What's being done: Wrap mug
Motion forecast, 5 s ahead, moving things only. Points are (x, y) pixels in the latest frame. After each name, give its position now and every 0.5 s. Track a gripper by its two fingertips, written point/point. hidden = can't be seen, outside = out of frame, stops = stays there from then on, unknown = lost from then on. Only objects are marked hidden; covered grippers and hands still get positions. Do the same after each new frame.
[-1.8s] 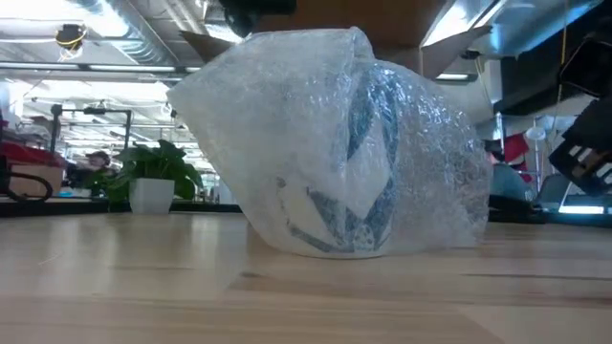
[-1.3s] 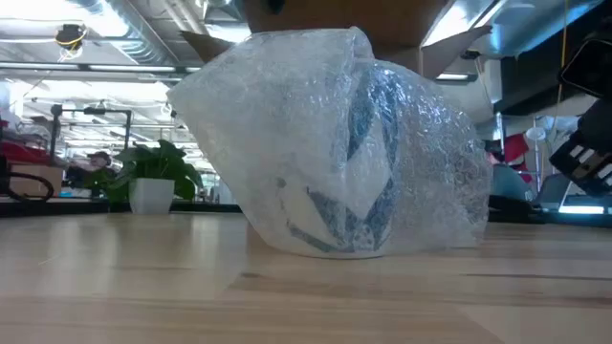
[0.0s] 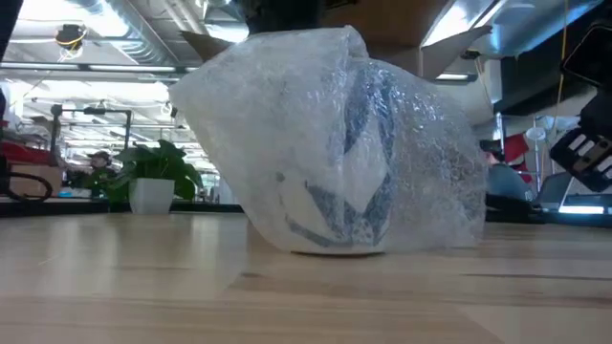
bubble-wrapped mug: (330, 140) (328, 140) (326, 140) (324, 128) (333, 96) hidden hidden hidden hidden hidden hidden

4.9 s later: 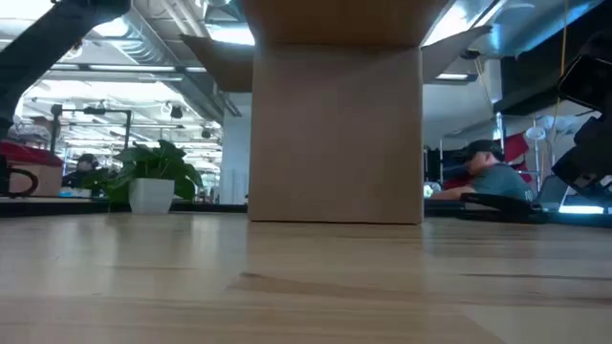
cardboard box: (337, 115) (342, 115) (345, 114) (351, 113) (356, 112) (361, 112) stops

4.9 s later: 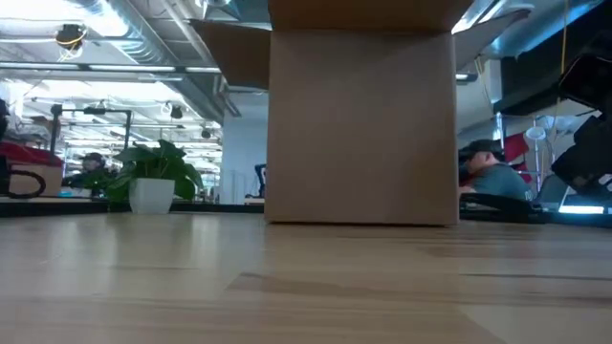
left gripper: outside (195, 34)/(191, 38) (172, 55)/(169, 61) (170, 66)/(167, 72) (168, 77)/(165, 82) (166, 84)/(164, 89) stops
right gripper: (553, 162)/(553, 172) (549, 158)/(551, 168) (544, 157)/(547, 165) (540, 157)/(544, 165) (537, 157)/(540, 165) (520, 138)/(524, 144) (496, 109)/(501, 115) stops

